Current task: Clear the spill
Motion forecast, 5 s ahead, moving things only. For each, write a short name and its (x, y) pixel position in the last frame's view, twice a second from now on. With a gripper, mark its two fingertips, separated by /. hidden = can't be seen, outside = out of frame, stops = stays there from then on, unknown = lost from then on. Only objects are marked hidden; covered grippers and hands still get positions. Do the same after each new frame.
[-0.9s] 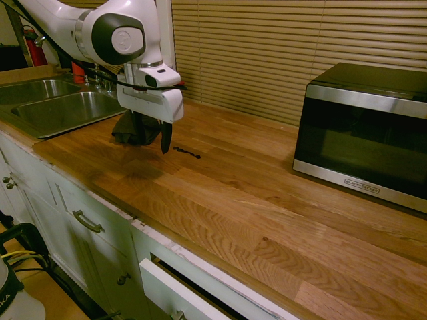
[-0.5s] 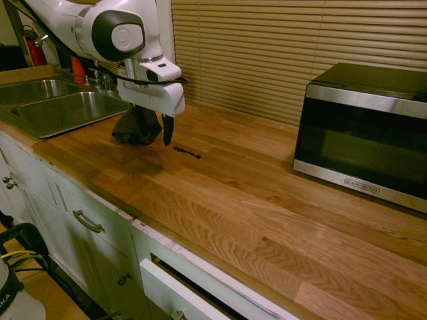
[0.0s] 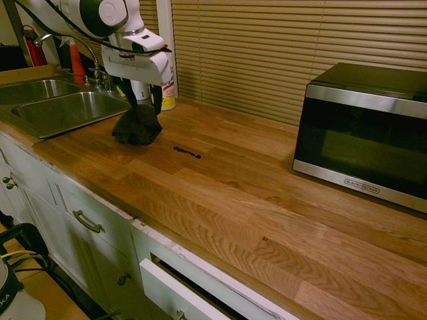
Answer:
dark cloth: (137, 126) (137, 126) (137, 126) (137, 126) (137, 126) (140, 127) (152, 132) (164, 138) (187, 145) (204, 150) (203, 147)
robot gripper: (135, 109)/(157, 115) (124, 101)/(144, 106) (123, 114)/(142, 116) (123, 115)/(140, 119) (129, 116)/(140, 119) (138, 118)/(144, 120) (153, 125)/(158, 126) (168, 131)/(173, 133) (193, 139)/(197, 141) (209, 143)/(214, 145) (203, 136)/(209, 138)

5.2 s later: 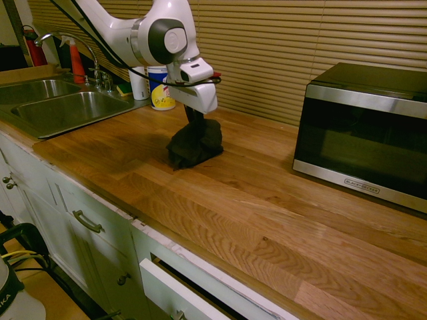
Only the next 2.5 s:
dark cloth: (195, 143) (166, 135) (155, 130) (146, 126) (138, 123) (136, 123)
robot gripper: (193, 129)/(199, 131) (161, 119)/(166, 121) (150, 115)/(155, 117) (140, 111)/(145, 113) (132, 109)/(137, 110) (129, 110)/(135, 111)

